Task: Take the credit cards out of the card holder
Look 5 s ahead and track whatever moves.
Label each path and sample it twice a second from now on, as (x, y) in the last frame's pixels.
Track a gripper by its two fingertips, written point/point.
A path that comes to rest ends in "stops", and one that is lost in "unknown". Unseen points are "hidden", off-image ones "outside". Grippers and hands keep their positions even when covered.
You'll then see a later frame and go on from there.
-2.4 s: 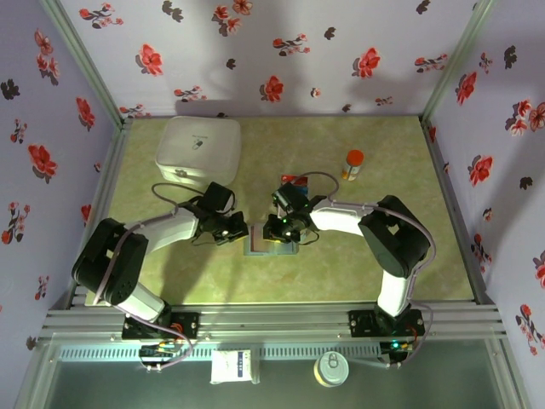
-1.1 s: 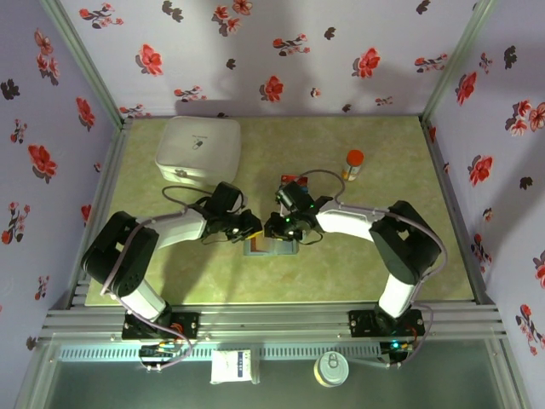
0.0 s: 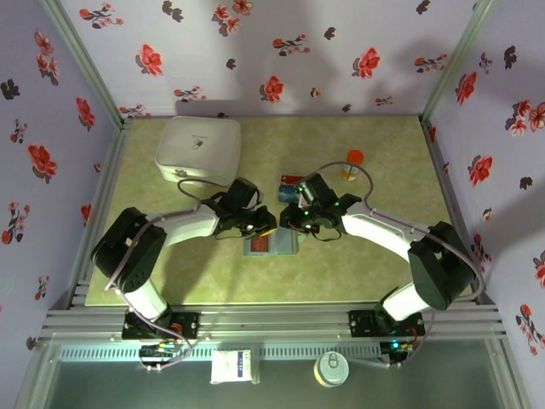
robot's left gripper: (274, 227)/(277, 226) (284, 229)/(287, 228) (287, 232)/(292, 230) (287, 230)/(292, 228) (268, 225)/(273, 222) (245, 229)/(248, 227) (246, 233)/(247, 233) stops
robot's right gripper: (280, 221)/(287, 223) (288, 222)/(294, 224) (291, 225)/(298, 227) (292, 226)/(299, 228) (283, 225)/(290, 227) (263, 226)/(269, 228) (260, 231)/(265, 232) stops

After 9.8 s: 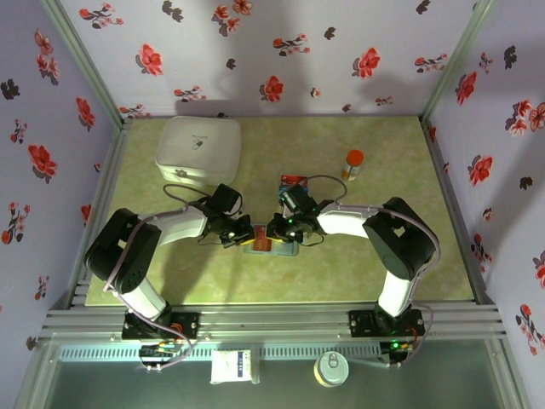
red credit card: (263, 239) (263, 238) (263, 238) (264, 238) (265, 237) (266, 236) (266, 235) (265, 236) (266, 236) (270, 236) (275, 235)

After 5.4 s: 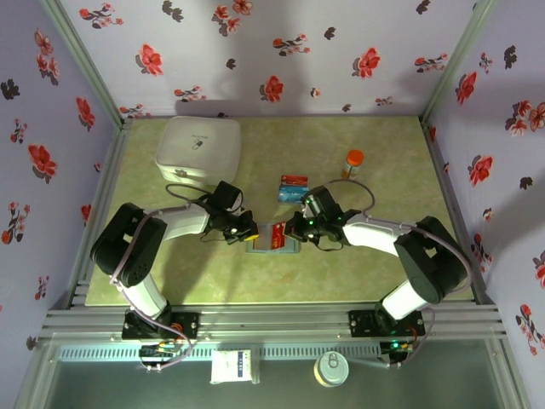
red credit card: (278, 235) (280, 235) (282, 235) (281, 236) (280, 236) (284, 229) (290, 215) (294, 192) (295, 176) stops
robot's left gripper: (257, 233)/(257, 233) (257, 233)/(257, 233) (257, 233)/(257, 233) (257, 233)/(257, 233) (257, 233)/(257, 233) (255, 230)/(256, 229) (248, 229)/(250, 228) (241, 233)/(243, 232) (238, 236)/(240, 235) stops
robot's right gripper: (284, 231)/(284, 231) (285, 230)/(286, 230) (287, 230)/(288, 230) (283, 231)/(285, 231) (281, 234)/(282, 234) (286, 226)/(287, 226) (292, 215)/(293, 215) (299, 197)/(300, 196) (298, 173)/(298, 173) stops

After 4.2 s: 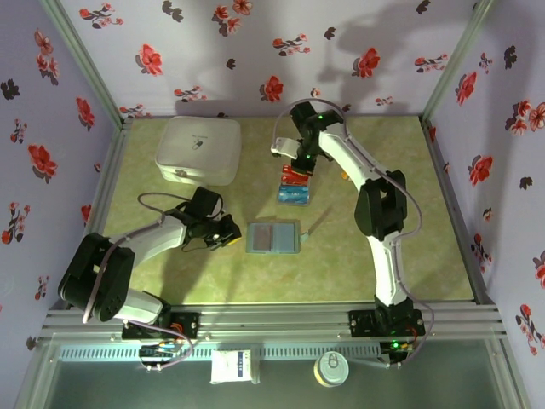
robot's left gripper: (238, 235)/(239, 235) (236, 236)/(238, 235) (238, 233)/(239, 232) (245, 231)/(246, 230) (249, 234)/(249, 234) stops
robot's right gripper: (296, 170)/(296, 169) (295, 175)/(296, 171) (295, 174)/(297, 170) (290, 193)/(292, 192) (271, 216)/(275, 216) (258, 234)/(264, 235) (259, 238)/(265, 239) (267, 239)/(272, 240) (266, 235)/(269, 235) (263, 236)/(266, 237) (271, 237)/(274, 237)

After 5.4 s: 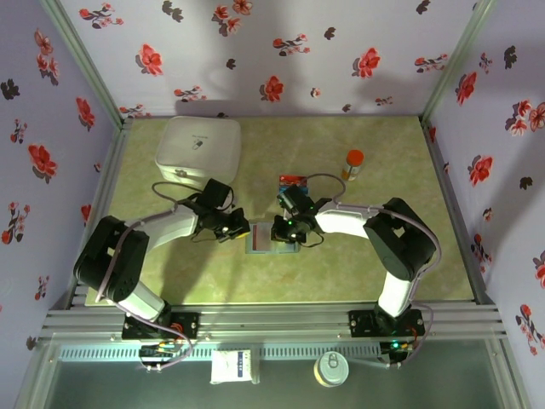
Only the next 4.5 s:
robot's left gripper: (248, 230)/(248, 230) (254, 228)/(258, 225) (257, 232)/(262, 229) (261, 230)/(265, 228) (275, 227)/(278, 225) (286, 225)/(292, 222) (276, 227)/(281, 223) (252, 230)/(255, 227) stops
robot's right gripper: (272, 237)/(275, 238) (272, 237)/(275, 238) (273, 238)/(276, 238) (274, 234)/(278, 234) (289, 220)/(293, 221) (297, 221)/(303, 223) (292, 225)/(297, 227) (266, 226)/(271, 228) stops

